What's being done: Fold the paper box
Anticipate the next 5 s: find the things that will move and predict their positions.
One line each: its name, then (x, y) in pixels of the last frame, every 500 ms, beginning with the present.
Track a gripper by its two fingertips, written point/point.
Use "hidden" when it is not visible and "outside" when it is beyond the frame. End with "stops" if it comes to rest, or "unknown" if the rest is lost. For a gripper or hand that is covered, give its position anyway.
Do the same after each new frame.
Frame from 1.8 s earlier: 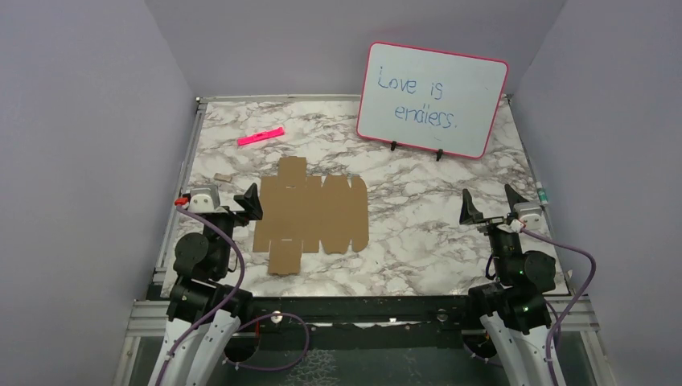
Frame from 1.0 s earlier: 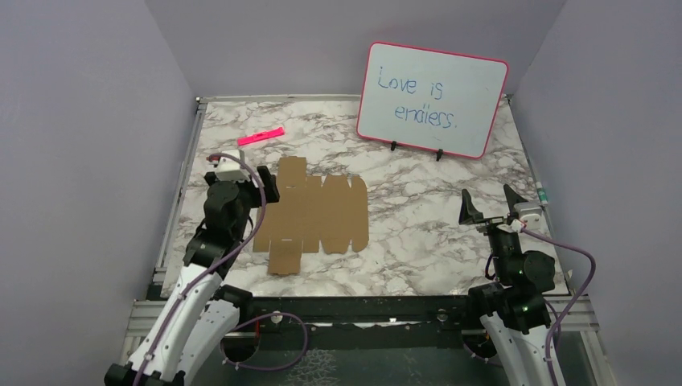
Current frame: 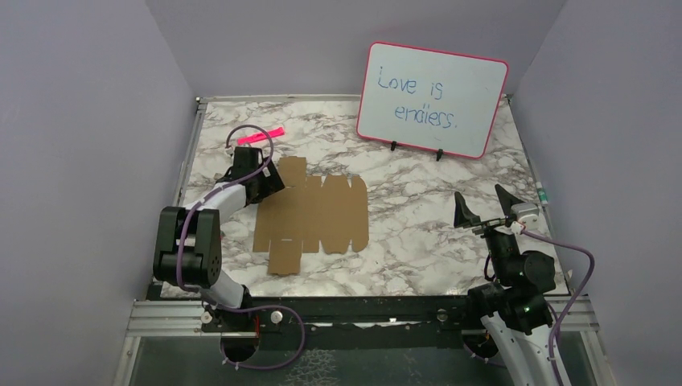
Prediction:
flat brown cardboard box blank: (309, 214) (321, 221) (332, 228) (342, 235) (342, 235) (342, 235) (342, 235) (347, 234) (355, 235) stops
robot's left gripper: (254, 197)/(279, 185) (265, 192)/(291, 184) (315, 178)/(340, 180) (315, 168)/(342, 171) (272, 211)/(300, 204) (268, 226)/(296, 217) (269, 224)/(296, 215) (270, 223)/(298, 214) (276, 218)/(303, 209) (292, 203)/(317, 196) (299, 201)/(323, 192)
robot's right gripper: (457, 191)/(494, 183) (457, 191)/(494, 183) (456, 191)/(493, 183) (446, 182)/(480, 174) (412, 187)/(437, 186) (388, 192)/(404, 192) (384, 185)/(395, 186) (386, 193)/(387, 193) (408, 205)/(409, 205) (412, 201)/(422, 204) (408, 186)/(420, 190)

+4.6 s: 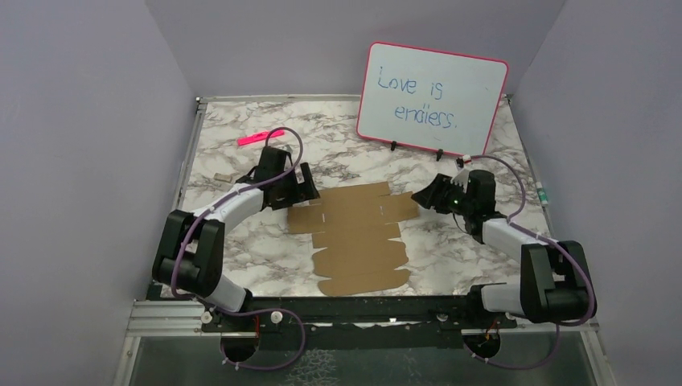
robot's left gripper: (293, 203)/(318, 195) (301, 198)/(325, 190) (309, 193)/(331, 185) (312, 194)/(332, 184) (317, 190)/(338, 180) (329, 190)/(350, 181) (330, 190)/(352, 183) (338, 192)/(362, 188) (343, 191)/(366, 187) stops
robot's right gripper: (413, 195)/(425, 198) (403, 188)/(415, 192) (385, 189)/(395, 194) (382, 189)/(391, 194) (382, 190)/(392, 193) (383, 190)/(393, 193) (384, 190)/(394, 194) (388, 182)/(401, 185) (386, 184)/(400, 188) (383, 187)/(394, 191) (380, 185)/(390, 189)

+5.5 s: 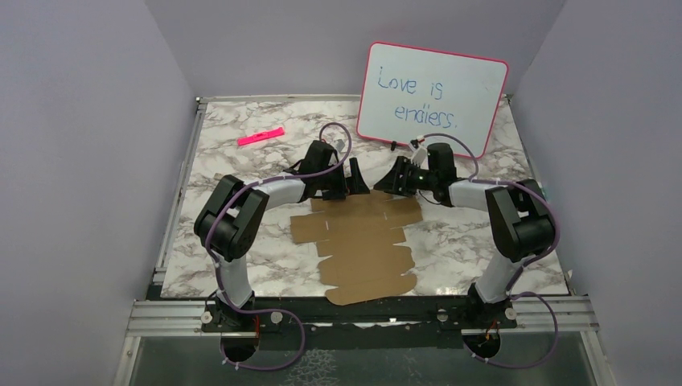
robot's left gripper: (347, 195)/(369, 191) (347, 196)/(369, 191) (347, 195)/(369, 191) (350, 195)/(371, 191) (350, 195)/(372, 191) (337, 190)/(360, 187) (308, 235)/(332, 230) (305, 248)/(329, 241) (313, 246)/(335, 237) (315, 243)/(336, 234) (329, 241)/(350, 233)
robot's right gripper: (375, 186)/(385, 190) (381, 187)/(393, 190) (378, 187)/(385, 189) (370, 189)/(376, 192) (367, 190)/(375, 192) (379, 187)/(391, 187) (382, 215)/(394, 215) (370, 233)/(381, 232) (360, 243)/(371, 242) (355, 242)/(367, 241) (352, 241)/(364, 240)

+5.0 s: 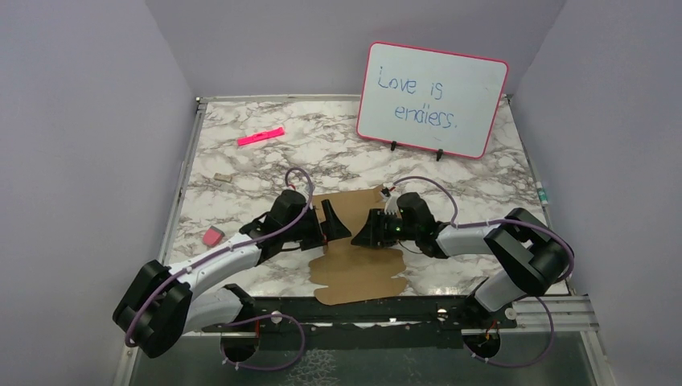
robot's left gripper: (329, 241)/(351, 233) (331, 241)/(354, 235) (343, 224)/(368, 224) (353, 233)/(378, 234) (354, 236)/(379, 236) (356, 235)/(381, 235) (358, 235)/(382, 235) (359, 235)/(383, 235) (362, 235)/(385, 234) (362, 235)/(385, 234) (345, 216)/(370, 214)
robot's right gripper: (352, 241)/(364, 240) (354, 239)/(367, 238) (372, 221)/(393, 218) (390, 231)/(412, 231) (386, 234)/(404, 234) (385, 232)/(395, 232) (390, 232)/(401, 232) (388, 235)/(399, 236) (383, 235)/(390, 236) (378, 236)/(386, 237) (380, 224)/(390, 224)

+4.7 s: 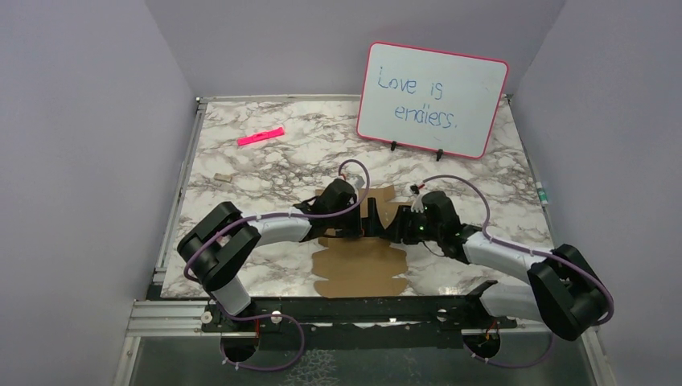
robot's left gripper: (362, 234)/(385, 233) (316, 200)/(341, 195) (279, 208)/(304, 201) (293, 216)/(302, 214) (301, 212)/(302, 211) (310, 201)/(321, 201) (322, 207)/(341, 209) (333, 213)/(354, 216) (334, 205)/(357, 209) (345, 202)/(370, 205) (357, 213)/(380, 214)
robot's right gripper: (381, 235)/(389, 235) (377, 218)/(388, 216) (362, 217)/(374, 216) (354, 220)/(366, 218) (353, 220)/(363, 219) (353, 220)/(363, 219) (353, 219)/(364, 219) (353, 219)/(364, 218) (360, 220)/(374, 219) (390, 200)/(410, 201) (414, 208)/(434, 213)

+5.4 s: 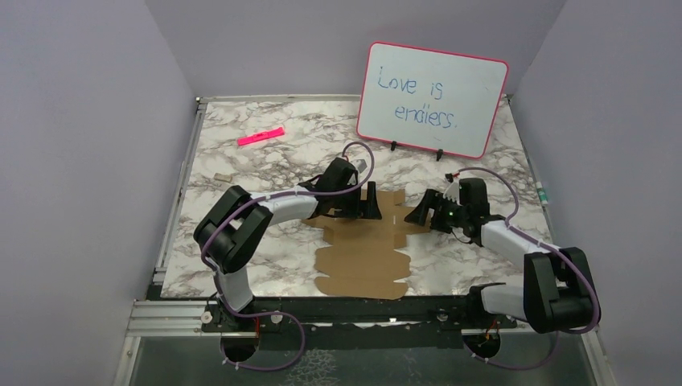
robot's left gripper: (359, 216)/(380, 217) (361, 216)/(382, 217) (361, 216)/(382, 216) (361, 216)/(383, 216) (362, 216)/(383, 216) (347, 207)/(370, 207) (293, 196)/(318, 193) (303, 207)/(314, 206) (310, 205)/(310, 205) (308, 193)/(308, 193) (308, 192)/(308, 192)
robot's right gripper: (406, 218)/(423, 224) (401, 216)/(414, 220) (400, 209)/(413, 212) (396, 207)/(406, 210) (386, 215)/(396, 218) (387, 189)/(400, 188) (381, 190)/(393, 186) (371, 198)/(381, 190) (364, 189)/(373, 179) (361, 188)/(366, 177) (361, 191)/(362, 188)

